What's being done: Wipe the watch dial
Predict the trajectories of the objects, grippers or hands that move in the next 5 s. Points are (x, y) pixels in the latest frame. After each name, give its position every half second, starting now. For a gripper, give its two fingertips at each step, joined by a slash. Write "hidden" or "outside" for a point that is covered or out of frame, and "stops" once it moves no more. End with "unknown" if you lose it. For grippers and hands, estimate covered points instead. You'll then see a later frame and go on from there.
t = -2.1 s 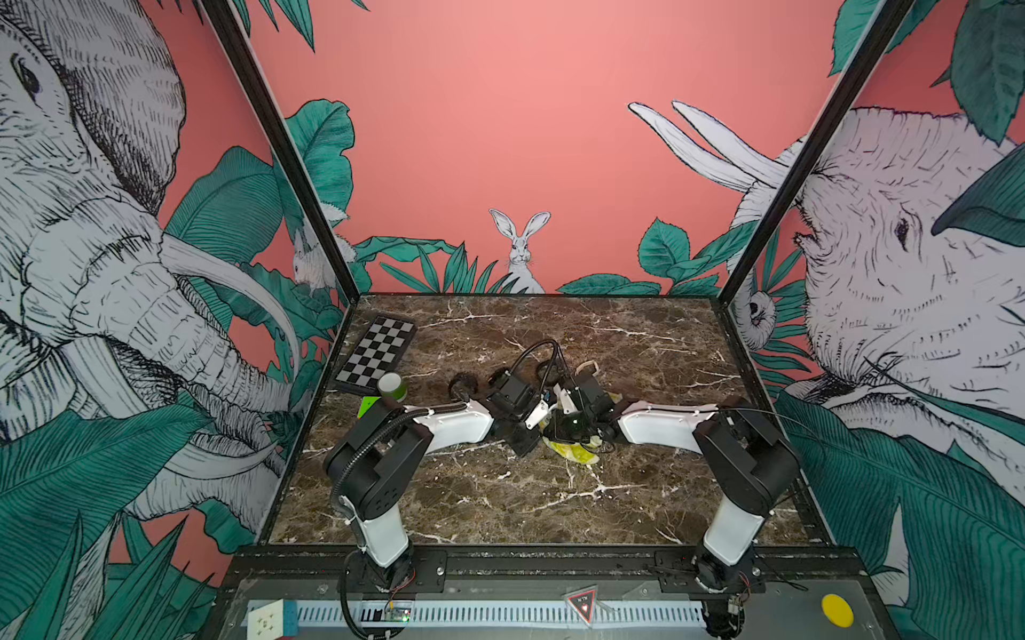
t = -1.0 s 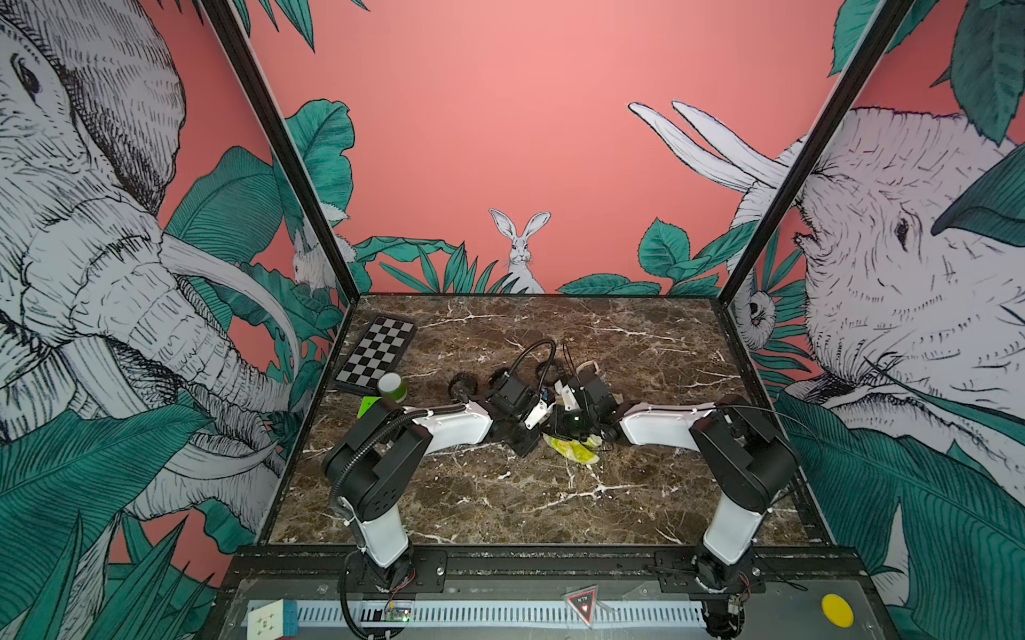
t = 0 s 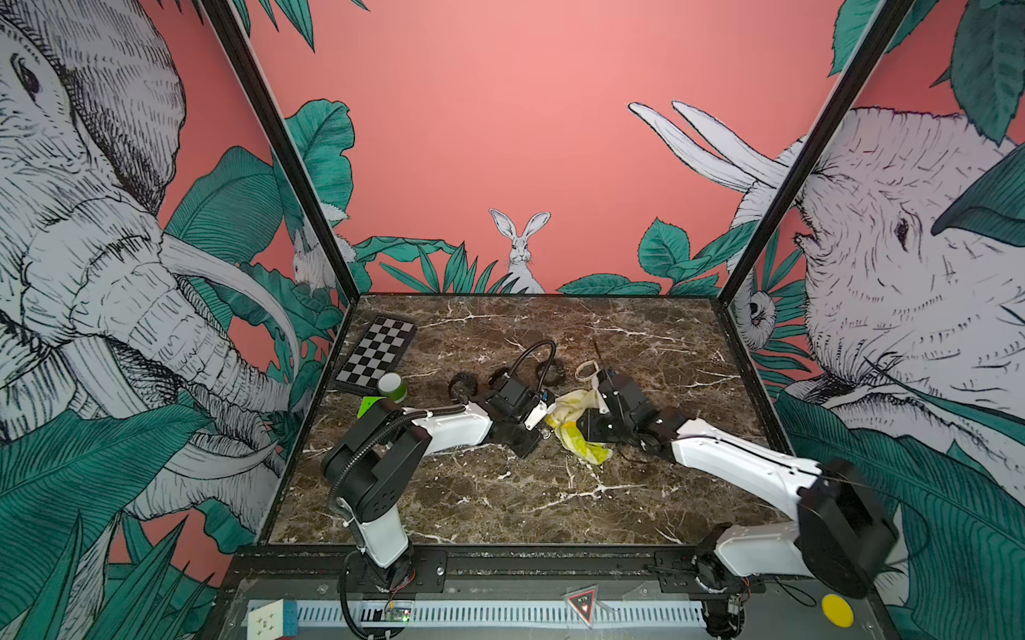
yellow cloth: (577, 426) (578, 424) (582, 420) (608, 407) (592, 424) (570, 428) (568, 422) (577, 419) stops
robot's right gripper: (579, 426)/(589, 427) (579, 452)/(592, 451) (566, 448)/(571, 447) (642, 404)/(643, 404) (589, 440)/(590, 440) (548, 432)/(549, 432) (538, 427)/(538, 427) (538, 433)/(538, 433) (551, 436)/(552, 436) (561, 436)/(561, 436) (542, 434)/(542, 434)

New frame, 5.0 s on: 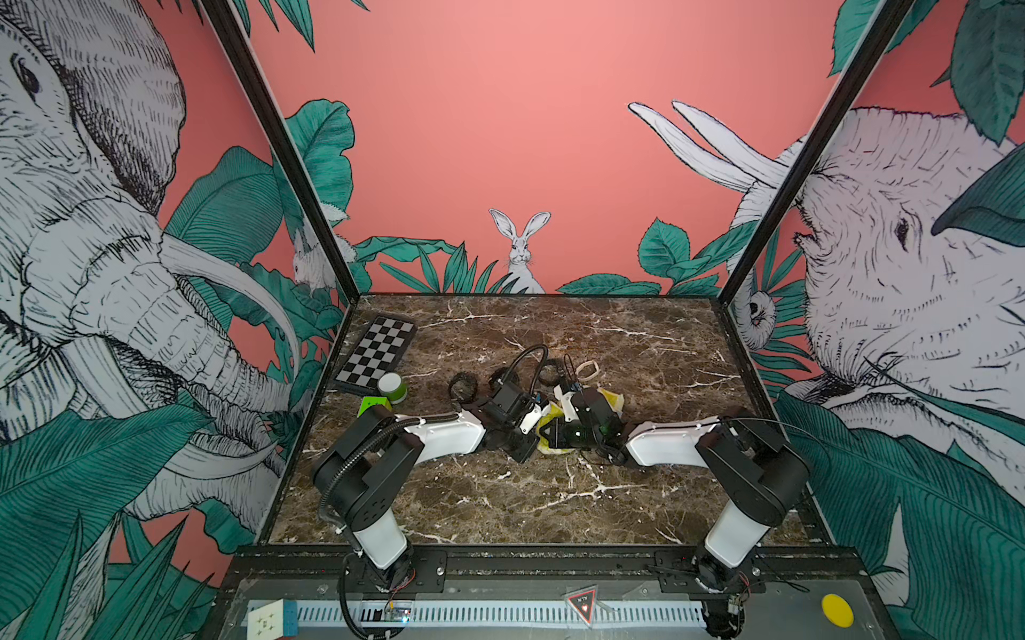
yellow cloth: (577, 421) (580, 416) (584, 420) (587, 423) (591, 427) (613, 402) (634, 377) (648, 360) stops
watch with pale strap: hidden (543, 434) (535, 437) (527, 440) (519, 443) (507, 441) (496, 440) (478, 436) (451, 428) (441, 424) (439, 423)
robot's left gripper: (533, 445)/(535, 446) (532, 444)/(534, 445) (516, 435)/(544, 456) (500, 420)/(531, 441) (483, 415)/(517, 436) (477, 413)/(512, 433) (459, 403)/(497, 422) (434, 401)/(476, 416) (390, 410)/(435, 414) (374, 412)/(416, 409) (400, 373)/(439, 377)
robot's right gripper: (542, 434)/(542, 434) (575, 423)/(575, 423) (603, 420)/(603, 420) (602, 424)/(629, 423) (583, 418)/(611, 417) (624, 401)/(626, 401) (656, 347)/(658, 347) (646, 330)/(680, 335) (662, 389)/(701, 394) (663, 408)/(702, 411) (660, 384)/(697, 384)

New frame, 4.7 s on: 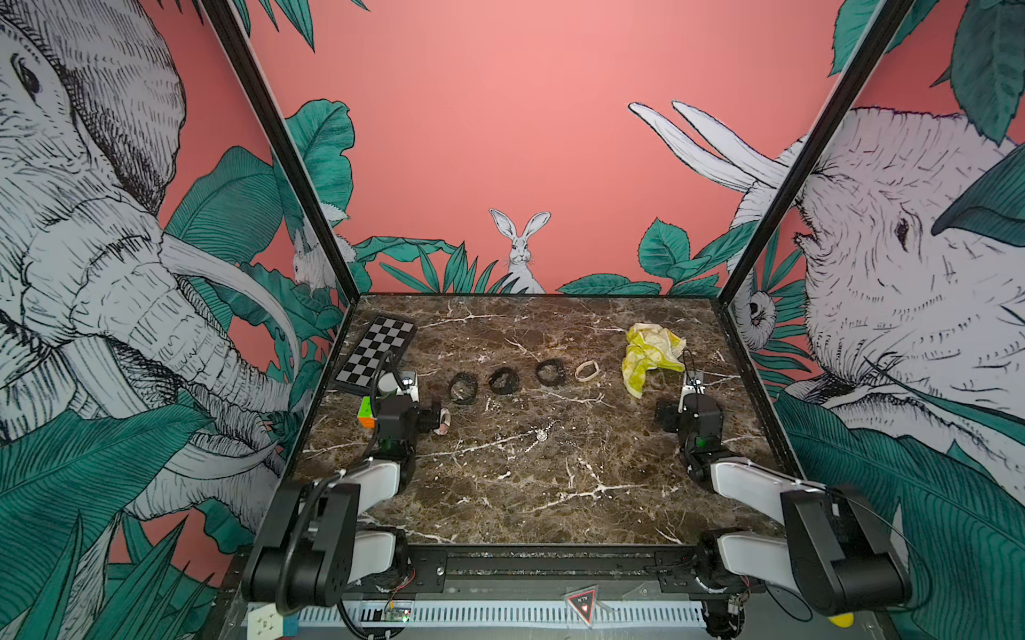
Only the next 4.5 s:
robot's left gripper: (391, 396)/(430, 396) (405, 388)/(441, 392) (399, 373)/(435, 376) stops
robot's right gripper: (662, 399)/(700, 402) (659, 393)/(695, 394) (660, 383)/(696, 384) (656, 384)/(691, 384) (654, 385)/(689, 384) (654, 385)/(689, 384) (658, 372)/(695, 370) (652, 387)/(687, 386) stops

